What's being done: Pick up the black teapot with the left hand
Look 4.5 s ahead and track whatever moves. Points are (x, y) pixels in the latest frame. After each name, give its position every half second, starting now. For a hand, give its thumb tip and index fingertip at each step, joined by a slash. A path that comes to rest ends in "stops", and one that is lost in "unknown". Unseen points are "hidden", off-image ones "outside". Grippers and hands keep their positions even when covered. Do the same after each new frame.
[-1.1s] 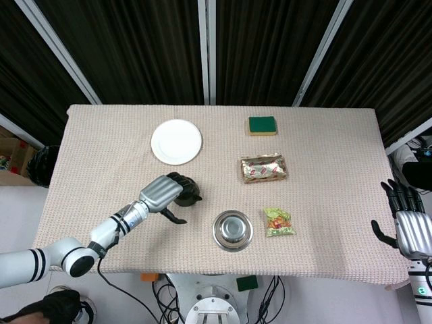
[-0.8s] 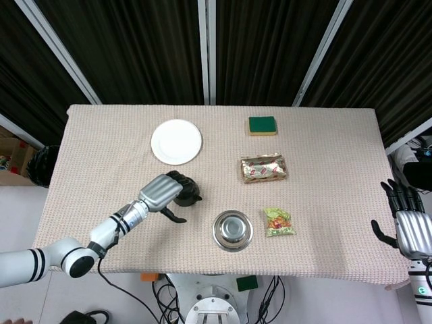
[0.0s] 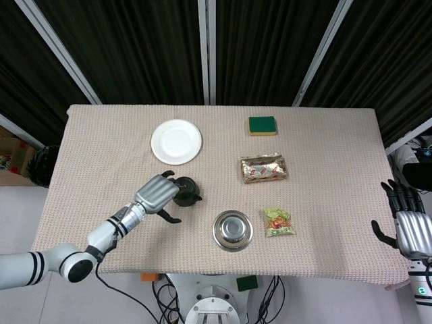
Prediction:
black teapot: (186, 192) (186, 192) (186, 193) (180, 201) (176, 212) (178, 208) (175, 205) (172, 205) (172, 197) (170, 190)
left robot hand: (180, 221)/(180, 194) (182, 226)/(180, 202) (181, 228)/(178, 210) (182, 226)/(178, 208) (186, 224)/(179, 206) (188, 219)/(180, 203) (185, 212)/(178, 200) (181, 204)/(175, 197) (182, 199)/(175, 194) (182, 194)/(174, 191)

